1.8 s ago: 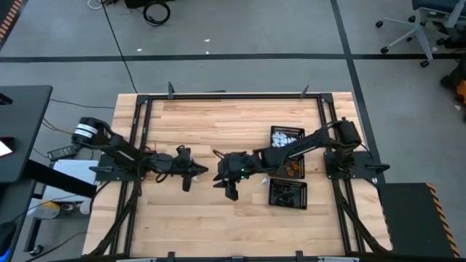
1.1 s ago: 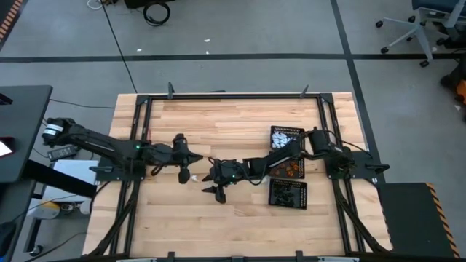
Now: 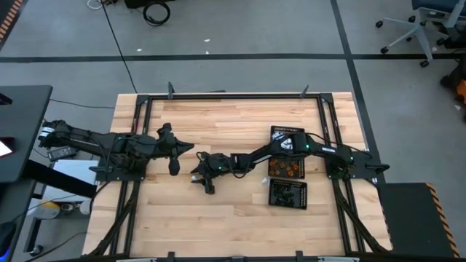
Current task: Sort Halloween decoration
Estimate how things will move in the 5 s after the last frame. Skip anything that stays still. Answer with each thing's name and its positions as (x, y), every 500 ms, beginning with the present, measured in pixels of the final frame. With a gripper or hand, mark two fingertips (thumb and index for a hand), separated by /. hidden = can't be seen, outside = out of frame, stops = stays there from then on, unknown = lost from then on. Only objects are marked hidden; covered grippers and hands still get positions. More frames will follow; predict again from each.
white ghost decoration: (194, 178) (194, 178) (195, 180) hidden hidden hidden hidden hidden (282, 140) stops
robot's left gripper: (194, 146)/(194, 146) (194, 146)/(194, 146) (194, 147)/(194, 147) (190, 149)/(190, 149) (194, 153)/(194, 153) (213, 163)/(213, 163) (226, 162)/(226, 162) (242, 166)/(243, 172) (260, 177)/(260, 185) (265, 177)/(266, 186) (264, 180)/(265, 184)
robot's right gripper: (192, 183)/(191, 174) (193, 183)/(192, 179) (194, 182)/(193, 179) (203, 182)/(202, 179) (229, 170)/(229, 167) (271, 149)/(272, 146) (281, 142)/(283, 140) (282, 142)/(286, 137) (275, 125)/(279, 119) (275, 127)/(279, 121) (274, 128)/(278, 123)

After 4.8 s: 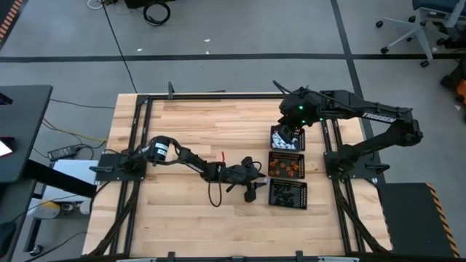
robot's left gripper: (264, 180)/(265, 187) (264, 180)/(264, 183) (263, 180)/(263, 181) (261, 180)/(261, 181) (257, 180)/(257, 180) (259, 181)/(259, 186) (263, 180)/(263, 190) (262, 184)/(262, 189) (263, 184)/(263, 186) (262, 180)/(262, 181) (263, 170)/(263, 172)

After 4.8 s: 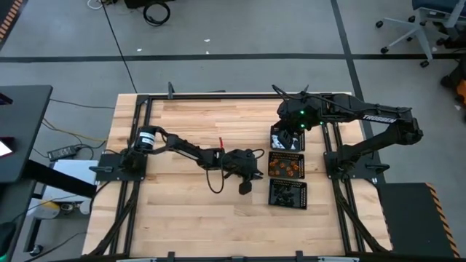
robot's left gripper: (263, 176)/(263, 177) (271, 160)/(271, 162) (282, 138)/(283, 140) (289, 136)/(289, 138) (288, 134)/(289, 139) (276, 148)/(276, 150) (260, 165)/(260, 165) (248, 176)/(248, 176) (258, 181)/(258, 189) (264, 176)/(267, 187) (268, 179)/(271, 190)
robot's right gripper: (271, 133)/(274, 127) (272, 132)/(275, 126) (272, 119)/(275, 114) (278, 113)/(281, 107) (281, 112)/(284, 106) (282, 108)/(284, 101) (282, 107)/(284, 101) (280, 106)/(283, 100) (272, 108)/(274, 102) (269, 115)/(271, 108) (269, 118)/(271, 111)

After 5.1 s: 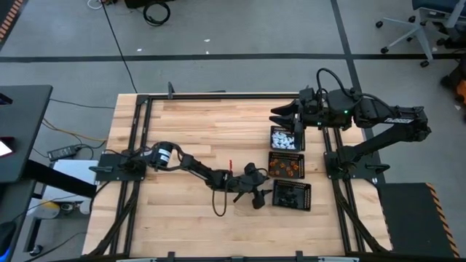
robot's left gripper: (269, 179)/(273, 190) (268, 178)/(271, 187) (268, 181)/(269, 185) (268, 184)/(268, 185) (267, 184)/(267, 184) (259, 183)/(259, 183) (253, 178)/(253, 178) (233, 171)/(233, 171) (213, 157)/(213, 157) (212, 155)/(212, 155) (209, 154)/(209, 154)
robot's right gripper: (269, 118)/(271, 111) (269, 119)/(271, 112) (269, 119)/(271, 113) (269, 125)/(270, 118) (269, 127)/(270, 120) (269, 137)/(271, 130) (281, 145)/(283, 138) (273, 169)/(274, 162) (251, 192)/(251, 184) (249, 191)/(250, 177) (246, 190)/(246, 177)

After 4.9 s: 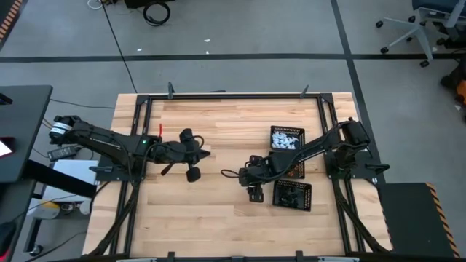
robot's left gripper: (210, 154)/(210, 154) (209, 154)/(209, 154) (209, 154)/(209, 154) (209, 154)/(209, 154) (209, 154)/(209, 154) (209, 154)/(209, 154) (208, 154)/(208, 154) (208, 154)/(208, 154) (208, 154)/(208, 154) (208, 155)/(208, 155) (188, 144)/(188, 144)
robot's right gripper: (247, 190)/(247, 177) (249, 191)/(249, 179) (249, 191)/(247, 181) (249, 189)/(248, 184) (249, 185)/(248, 180) (250, 177)/(249, 171) (260, 151)/(261, 145) (277, 140)/(279, 134) (280, 139)/(282, 134) (279, 139)/(282, 134) (290, 117)/(294, 113)

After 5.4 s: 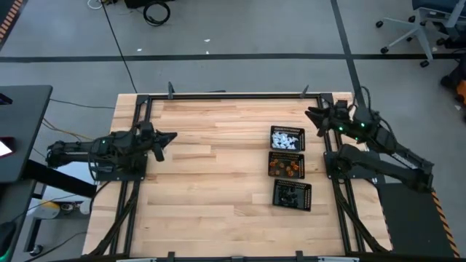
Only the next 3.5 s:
human hand: outside outside outside outside (1, 223)/(15, 218) (0, 230)/(12, 225) stops
robot's right gripper: (304, 111)/(307, 107) (311, 112)/(313, 109) (298, 118)/(299, 116) (293, 122)/(296, 119) stops

